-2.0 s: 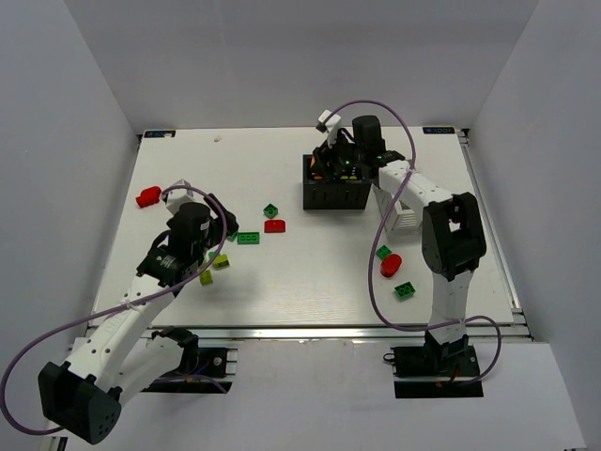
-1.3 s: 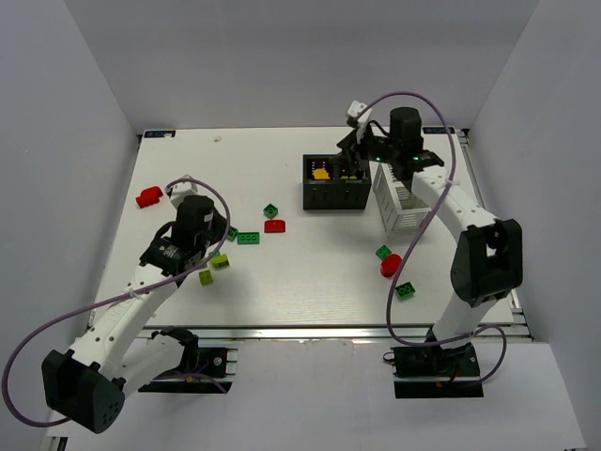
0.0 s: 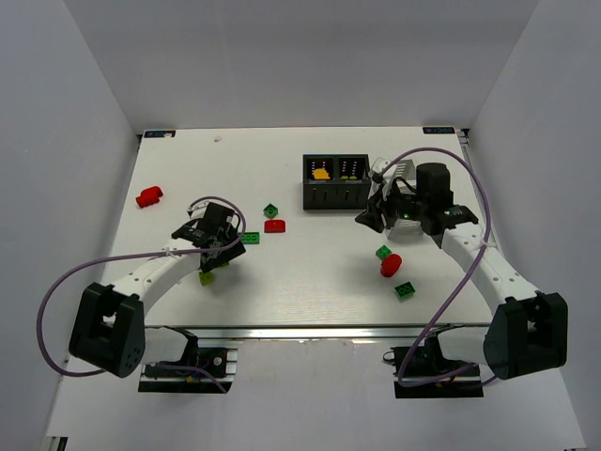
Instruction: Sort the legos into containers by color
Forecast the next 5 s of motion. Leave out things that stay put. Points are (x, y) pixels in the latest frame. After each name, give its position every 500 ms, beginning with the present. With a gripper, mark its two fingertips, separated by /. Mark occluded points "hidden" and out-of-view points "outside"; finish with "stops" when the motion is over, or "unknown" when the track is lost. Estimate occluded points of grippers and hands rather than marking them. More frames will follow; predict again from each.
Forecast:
long lime brick: (221, 261) (221, 261) (221, 261) (227, 259) (237, 253) (265, 247) (272, 241) (272, 240) hidden hidden (271, 222)
small green brick: hidden hidden hidden hidden hidden hidden (271, 231) (273, 230) (274, 227) hidden (272, 217)
robot's left gripper: (215, 264)/(237, 253) (210, 264)/(233, 255) (210, 263)/(230, 256) (215, 258)/(230, 254) (234, 249)/(248, 245) (263, 237)/(273, 238) (273, 231)/(283, 240) (271, 225)/(282, 236) (270, 221)/(281, 232) (269, 219)/(281, 229) (263, 213)/(282, 228)
robot's right gripper: (355, 218)/(362, 206) (355, 219)/(362, 206) (355, 219)/(362, 207) (354, 217)/(361, 205) (346, 219)/(352, 207) (297, 215)/(305, 212) (268, 206)/(278, 209) (263, 214)/(275, 215) (263, 221)/(275, 221) (266, 220)/(273, 220) (270, 209)/(276, 210)

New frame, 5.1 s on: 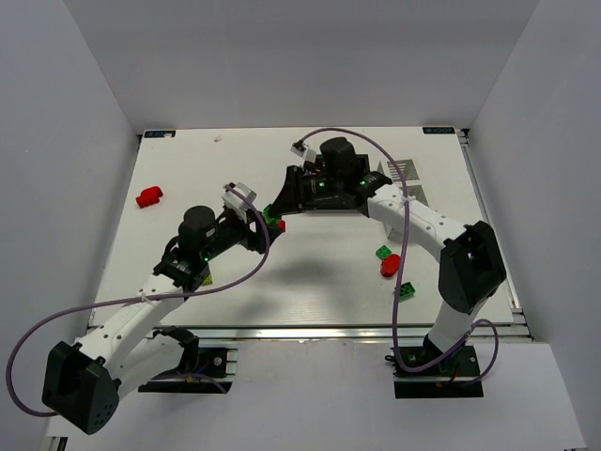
long lime brick: (271, 222) (291, 199) (308, 187) (307, 189) (296, 195) (295, 195) (294, 195) (307, 187) (335, 167) (348, 168) (352, 172)
small green brick: (272, 217) (296, 194) (314, 182) (313, 184) (303, 188) (301, 188) (300, 189) (318, 180) (355, 156) (377, 157) (378, 159)
robot's left gripper: (264, 214)/(283, 228) (265, 214)/(286, 224) (277, 195)/(288, 195) (287, 191)/(291, 194) (289, 191)/(292, 195) (292, 192)/(293, 195) (293, 193)/(293, 194) (296, 193)/(296, 194) (335, 164)/(339, 164) (342, 166)/(350, 166) (341, 161)/(353, 161)
robot's right gripper: (269, 212)/(274, 212) (295, 183)/(299, 183) (314, 179)/(315, 176) (313, 179)/(312, 176) (303, 183)/(302, 181) (300, 184)/(298, 182) (298, 183)/(297, 181) (334, 163)/(333, 161) (358, 153)/(362, 147) (376, 156)/(381, 151) (377, 157)/(383, 152)

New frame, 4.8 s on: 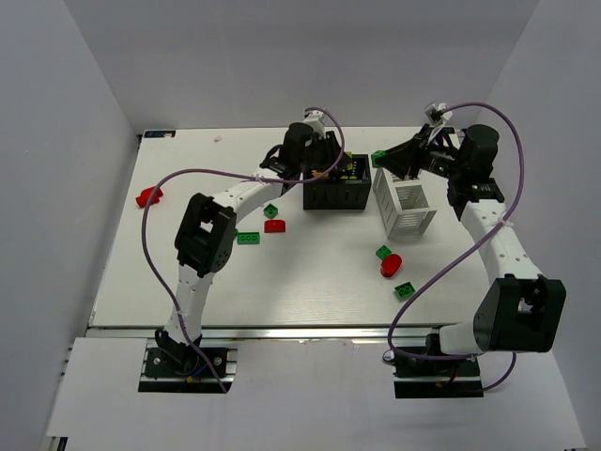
long lime brick: (348, 163) (353, 174) stops
small green brick: (378, 159) (387, 156) (402, 151) hidden hidden hidden hidden hidden hidden hidden hidden
robot's left gripper: (342, 160)/(350, 160) (343, 163)/(358, 163) (299, 167)/(320, 163) (223, 207)/(249, 196) (198, 233)/(226, 218) (188, 250)/(213, 231) (184, 271)/(209, 255) (190, 267)/(211, 256) (194, 263)/(206, 257) (203, 249)/(213, 243) (282, 197)/(291, 196)
robot's right gripper: (377, 158)/(382, 153) (382, 157)/(388, 153) (402, 147)/(411, 145) (408, 157)/(418, 155) (401, 163)/(410, 161) (389, 157)/(412, 148) (348, 188)/(349, 184) (343, 199)/(345, 193) (343, 198)/(345, 191) (347, 188)/(347, 188) (368, 164)/(368, 164)

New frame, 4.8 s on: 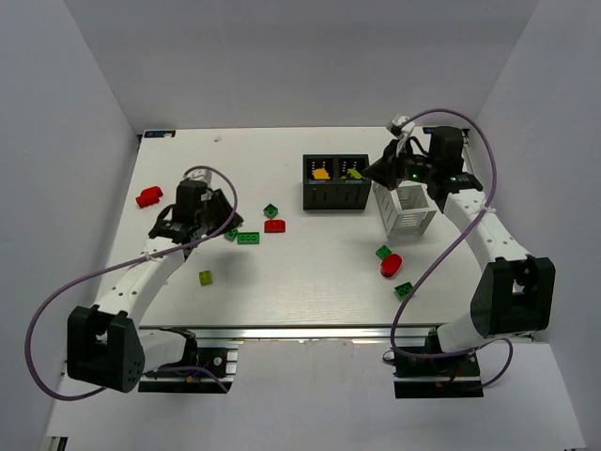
square lime brick: (206, 277) (206, 277) hidden hidden hidden (206, 277) (206, 277) (207, 278) (208, 278) (226, 259) (288, 212)
robot's left gripper: (232, 223)/(242, 219) (320, 176)/(329, 176) (351, 163)/(360, 164) (349, 162)/(360, 164) (341, 162)/(356, 164) (237, 200)/(259, 193) (194, 263)/(214, 251) (195, 283)/(215, 273) (200, 280)/(214, 273) (219, 267)/(229, 261) (303, 201)/(311, 198)
robot's right gripper: (361, 172)/(361, 172) (375, 160)/(375, 160) (385, 162)/(385, 162) (387, 165)/(387, 165) (381, 169)/(389, 162) (371, 196)/(386, 176) (372, 195)/(381, 184) (372, 195)/(382, 183) (372, 193)/(382, 181) (372, 192)/(382, 181) (378, 184)/(378, 184)

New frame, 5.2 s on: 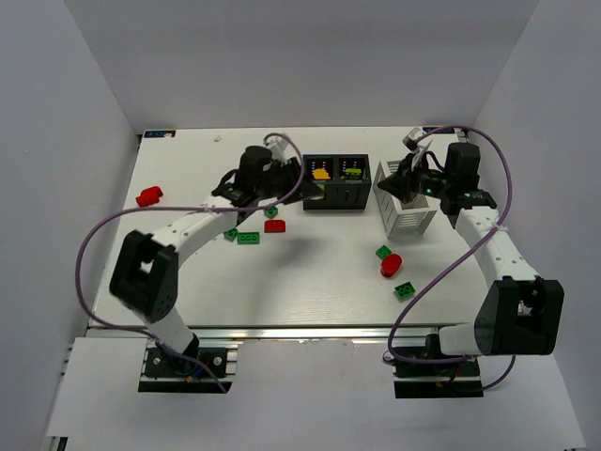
square lime brick: (317, 192) (351, 162) (353, 162) (355, 168) stops
robot's left gripper: (314, 194)/(321, 191) (350, 161)/(358, 160) (348, 164)/(357, 163) (346, 159)/(360, 158) (327, 171)/(333, 171) (219, 191)/(237, 182) (153, 219)/(169, 197) (157, 211)/(159, 185) (147, 214)/(144, 188) (145, 208)/(144, 187) (155, 211)/(155, 197)
robot's right gripper: (378, 183)/(378, 183) (381, 180)/(381, 180) (381, 180)/(381, 180) (380, 182)/(382, 181) (374, 204)/(387, 183) (369, 218)/(379, 193) (360, 223)/(368, 198) stops

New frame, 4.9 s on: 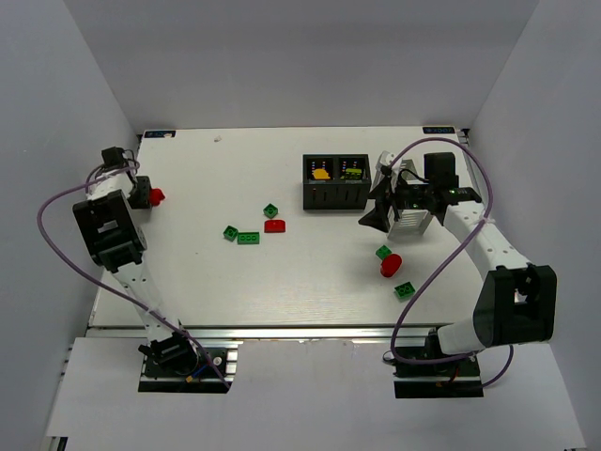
chunky red lego piece: (152, 196) (178, 224) (220, 209) (263, 205) (286, 210) (292, 212) (293, 211) (294, 210) (299, 201) (318, 187) (324, 179)
robot's left gripper: (150, 206)/(150, 192) (175, 231)/(177, 216) (205, 208)/(210, 195) (263, 209)/(271, 199) (283, 212)/(290, 203) (289, 214)/(296, 205) (290, 214)/(298, 205) (290, 214)/(298, 205) (279, 203)/(295, 190) (274, 174)/(291, 172) (286, 175)/(300, 170)
robot's right gripper: (358, 220)/(367, 197) (357, 219)/(364, 197) (328, 227)/(331, 205) (313, 215)/(323, 199) (312, 206)/(324, 197) (301, 213)/(315, 202) (294, 216)/(308, 206) (295, 216)/(301, 212) (304, 204)/(310, 201) (332, 189)/(332, 184) (332, 187)/(336, 177)

